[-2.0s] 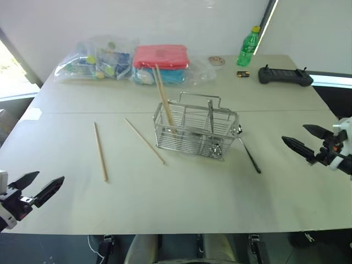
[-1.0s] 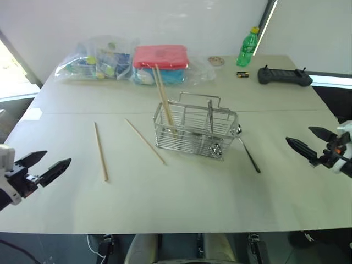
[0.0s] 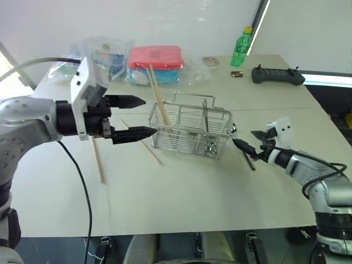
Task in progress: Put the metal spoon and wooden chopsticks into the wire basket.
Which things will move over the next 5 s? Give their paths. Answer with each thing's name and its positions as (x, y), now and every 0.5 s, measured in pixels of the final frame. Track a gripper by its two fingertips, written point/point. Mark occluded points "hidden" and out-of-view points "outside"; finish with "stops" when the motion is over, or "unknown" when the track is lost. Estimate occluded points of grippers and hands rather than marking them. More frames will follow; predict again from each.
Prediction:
metal spoon: (241, 146) (242, 145) (243, 144) (253, 63) (221, 70) (210, 106) (203, 128) (202, 127) (204, 127) (205, 127) (208, 127)
wooden chopstick: (96, 154) (95, 154) (95, 155) (95, 155) (95, 155) (95, 155) (95, 155) (93, 154) (95, 154) (96, 153) (98, 135)
left gripper: (146, 102)/(157, 130) (146, 96)/(159, 125) (147, 90)/(159, 118) (148, 88)/(161, 117) (149, 86)/(163, 114) (144, 85)/(159, 111) (131, 80)/(148, 104) (103, 89)/(123, 101) (91, 111)/(110, 115) (87, 130)/(97, 127) (86, 113)/(93, 111)
right gripper: (233, 139)/(251, 131) (232, 138)/(245, 134) (232, 137)/(239, 135) (246, 53)/(253, 50) (213, 55)/(219, 52) (216, 62)/(227, 52) (241, 42)/(265, 15) (240, 62)/(260, 40) (235, 68)/(254, 50) (232, 74)/(250, 58) (235, 85)/(253, 69)

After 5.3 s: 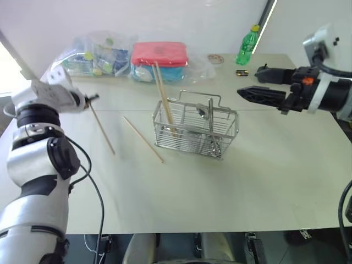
wooden chopstick: (100, 125) (139, 55) (158, 54) (160, 40) (163, 45) (168, 66) (172, 91) (174, 96) (177, 96) (179, 96) (180, 96)
left gripper: (86, 103)/(91, 102) (140, 17)/(143, 18) (168, 14)/(171, 16) (169, 5)/(172, 5) (171, 11)/(174, 12) (176, 29)/(179, 31) (141, 53)/(156, 56) (99, 80)/(121, 79) (118, 112)/(133, 108) (123, 118)/(133, 115) (126, 121)/(133, 118)
right gripper: (237, 91)/(255, 75) (248, 129)/(253, 102) (250, 145)/(250, 112) (249, 146)/(249, 112) (250, 145)/(249, 111) (251, 144)/(251, 110) (252, 144)/(251, 111) (252, 146)/(252, 113) (252, 144)/(252, 112) (251, 143)/(252, 110) (250, 141)/(252, 108)

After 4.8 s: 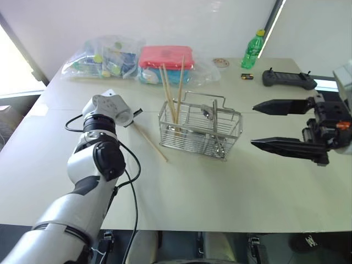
wooden chopstick: (180, 96) (180, 96) (179, 96) (179, 96) (178, 96) (179, 96) (178, 95) (183, 95) (174, 94) (175, 94) (167, 95)
wooden chopstick: (147, 139) (147, 139) (147, 139) (146, 139) (146, 139) (144, 138) (129, 117) (134, 44) (185, 50) (187, 78) (181, 115)
left gripper: (126, 122)/(133, 119) (125, 120)/(134, 116) (124, 117)/(136, 112) (125, 116)/(138, 111) (131, 122)/(140, 118) (128, 121)/(132, 119) (113, 97)/(117, 95) (123, 10)/(127, 9) (195, 6)/(198, 6) (197, 31)/(204, 37) (173, 57)/(185, 84)
right gripper: (250, 142)/(252, 109) (249, 140)/(251, 107) (248, 138)/(250, 105) (246, 136)/(249, 104) (244, 138)/(248, 106) (245, 135)/(250, 104) (244, 133)/(249, 103) (246, 136)/(251, 106) (251, 136)/(257, 107) (253, 143)/(259, 113) (257, 139)/(263, 111)

